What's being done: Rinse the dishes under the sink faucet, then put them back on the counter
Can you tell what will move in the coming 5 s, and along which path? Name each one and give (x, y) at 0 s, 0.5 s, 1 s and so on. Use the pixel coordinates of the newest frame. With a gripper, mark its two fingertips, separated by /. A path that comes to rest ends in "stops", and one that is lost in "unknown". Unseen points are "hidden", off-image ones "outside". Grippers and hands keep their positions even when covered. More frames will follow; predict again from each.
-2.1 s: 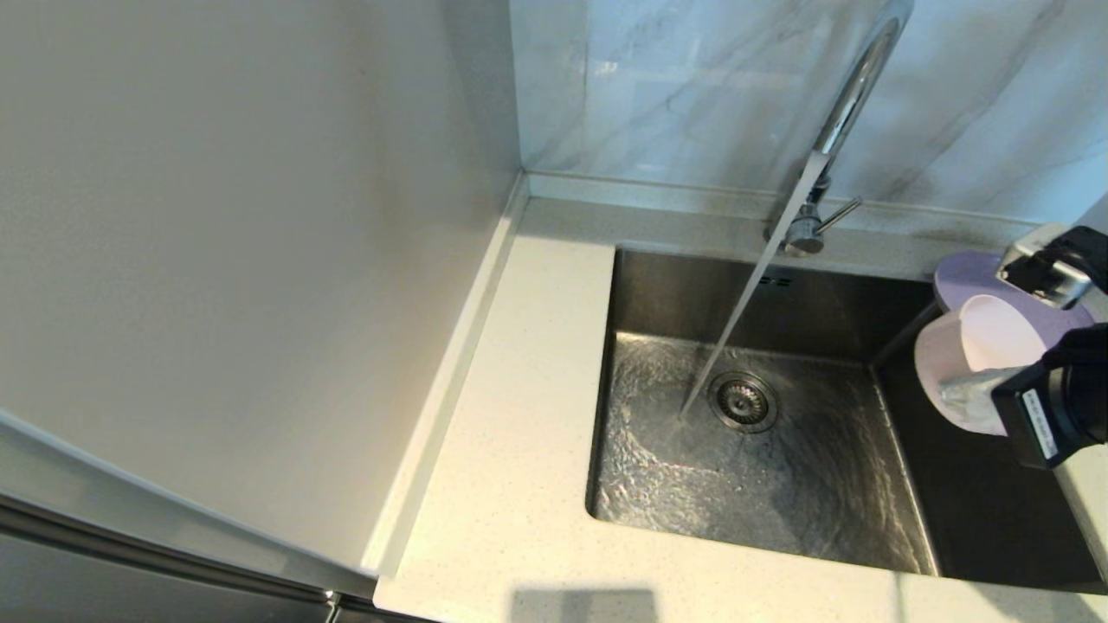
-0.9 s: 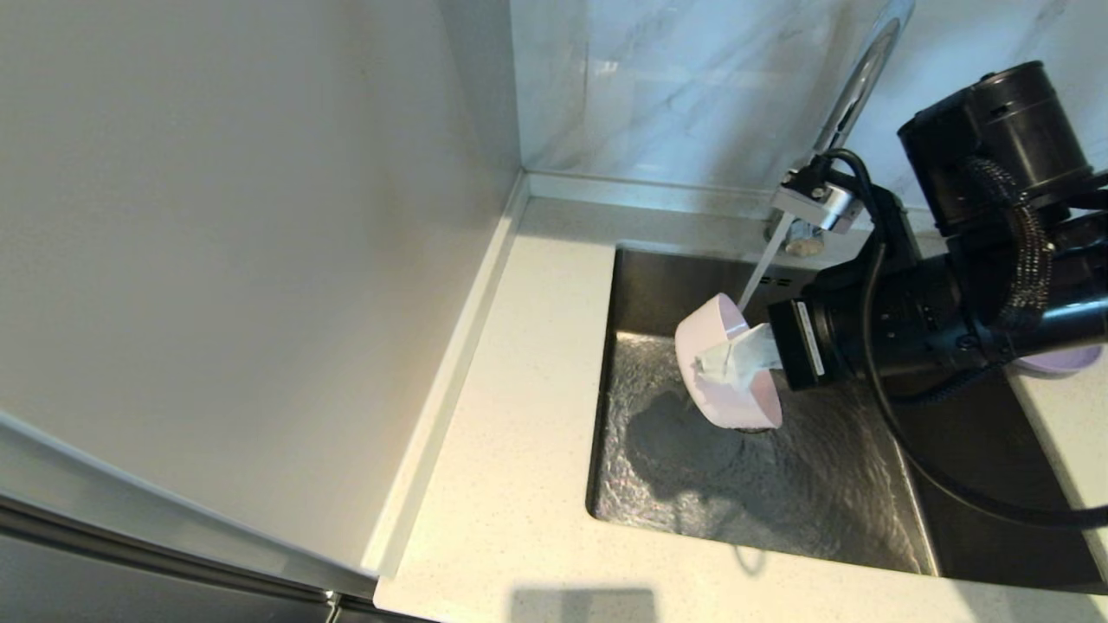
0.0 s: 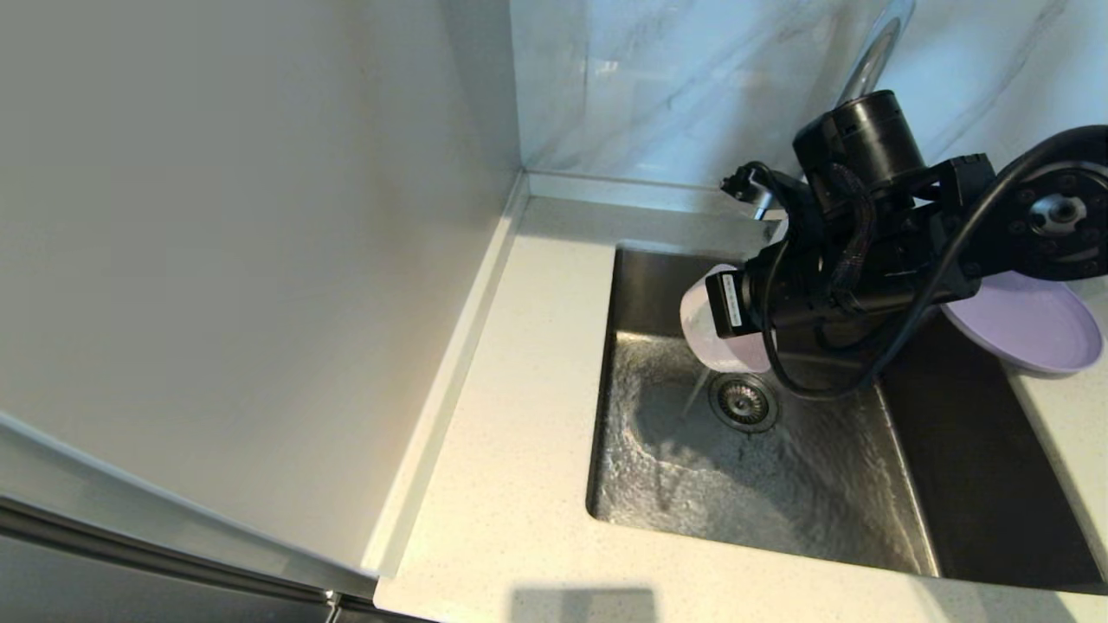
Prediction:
pink bowl: (729, 320) (753, 315) (801, 311) (851, 295) (904, 256) (950, 214) (947, 251) (998, 270) hidden hidden hidden
robot's right gripper: (696, 324)/(698, 323) (712, 318)/(713, 318) (762, 310)/(764, 310) (814, 287)/(816, 288) (949, 166)/(949, 169) (970, 159)/(969, 162) (985, 163)/(983, 166) (1026, 198)/(1025, 201) outside outside outside

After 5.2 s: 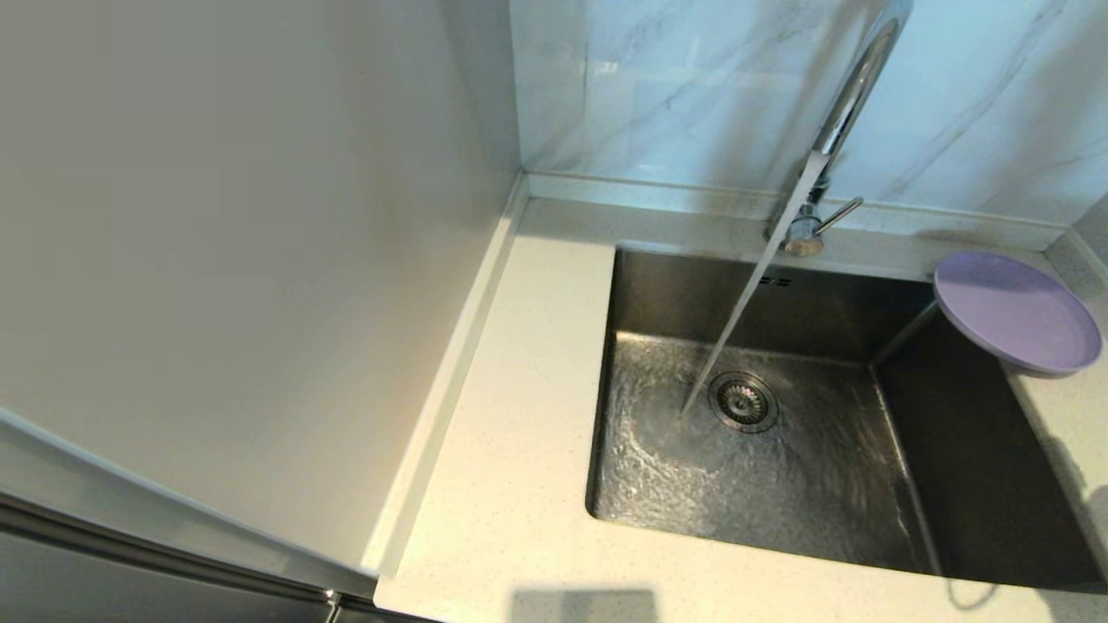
robot's right gripper: outside outside (1088, 441)/(1091, 441) (1083, 444)/outside (1088, 421)/outside outside outside outside outside outside outside

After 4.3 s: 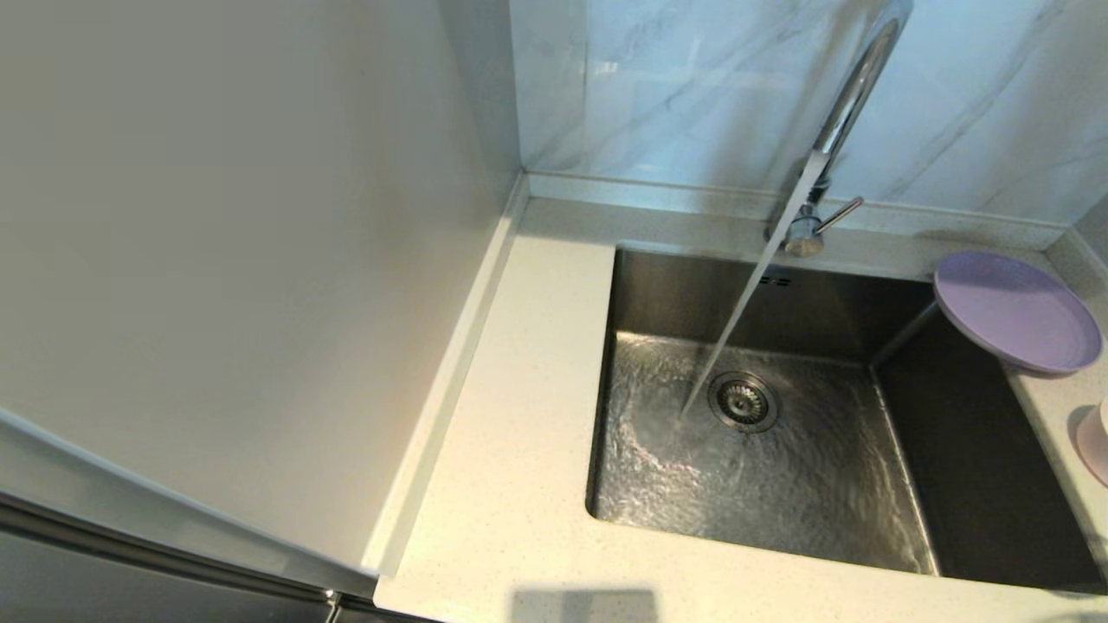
white bowl: hidden hidden hidden hidden hidden hidden hidden (983, 430) (845, 350) (786, 324) (767, 307)
robot's right gripper: outside outside outside outside outside outside outside (956, 437)/(956, 436) (822, 365)/(821, 364) (761, 327)/(761, 327) (740, 318)/(741, 317)

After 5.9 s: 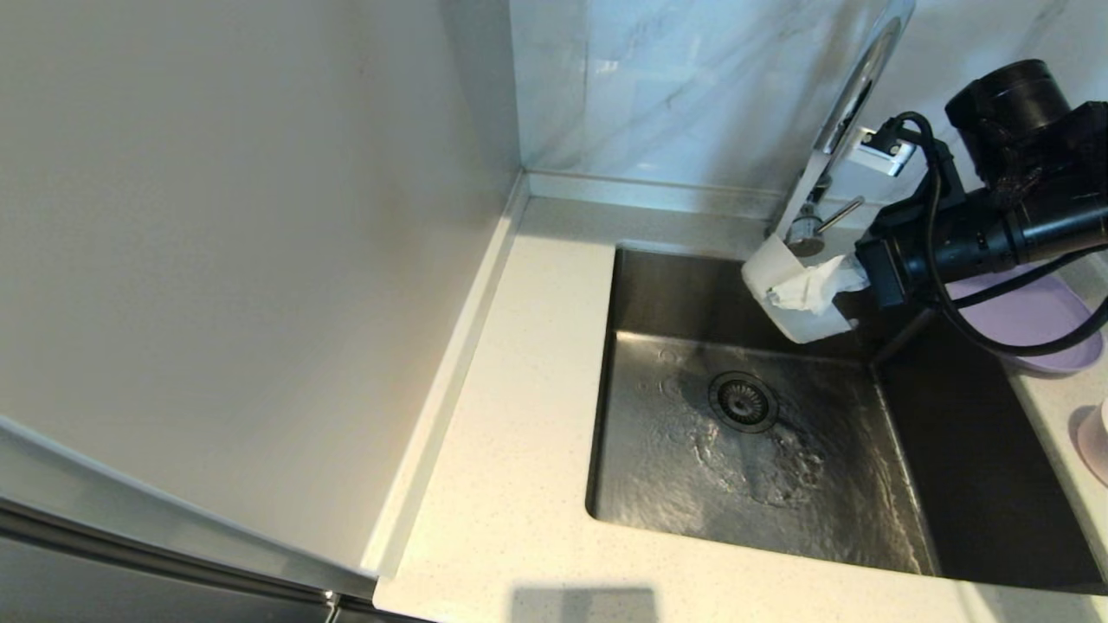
white bowl: (798, 291) (876, 227) (954, 163) (1013, 125) (999, 186) (941, 240) (891, 287) (847, 311) (827, 290) (806, 268) (822, 280)
robot's right gripper: (774, 299)/(775, 299) (836, 286)/(837, 285) (903, 171)/(904, 173) (1068, 36)/(1066, 40) (1039, 110)/(1037, 113) (950, 186)/(949, 189) (892, 249)/(892, 251) (845, 253)/(845, 255) (829, 228)/(829, 230) (806, 213)/(806, 215) (813, 227)/(814, 229)

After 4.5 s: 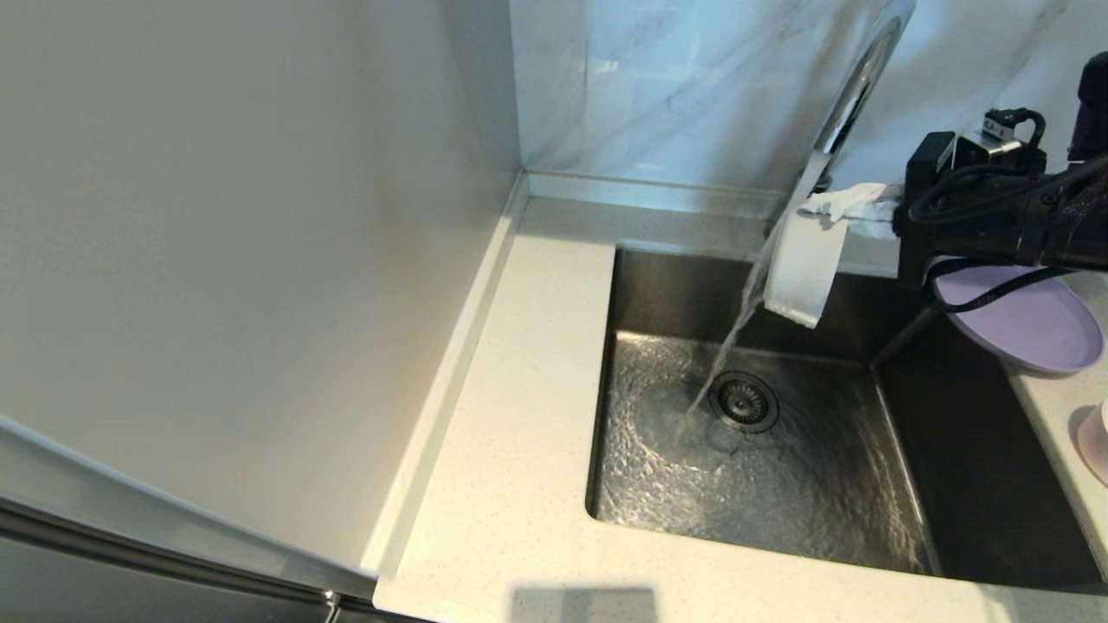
white bowl: (805, 267) (828, 282) (929, 343) (1027, 390) (1021, 365) (1040, 308) (1021, 401) (1059, 416) (1098, 483) hidden hidden
robot's right gripper: (804, 214)/(804, 216) (818, 229)/(818, 230) (910, 275)/(911, 277) (1004, 359)/(1005, 360) (1027, 260)/(1027, 263) (1101, 162)/(1100, 166) (1021, 324)/(1021, 326) (1078, 292)/(1078, 294) outside outside outside

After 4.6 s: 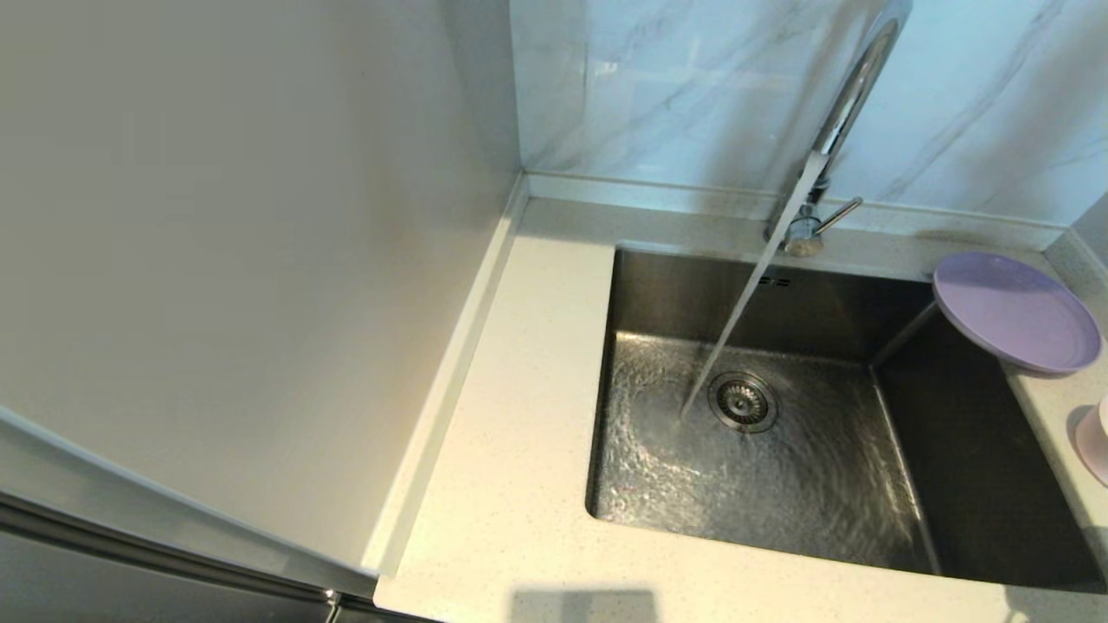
robot's right gripper: outside outside outside outside outside outside outside outside outside outside (960, 280)/(961, 282)

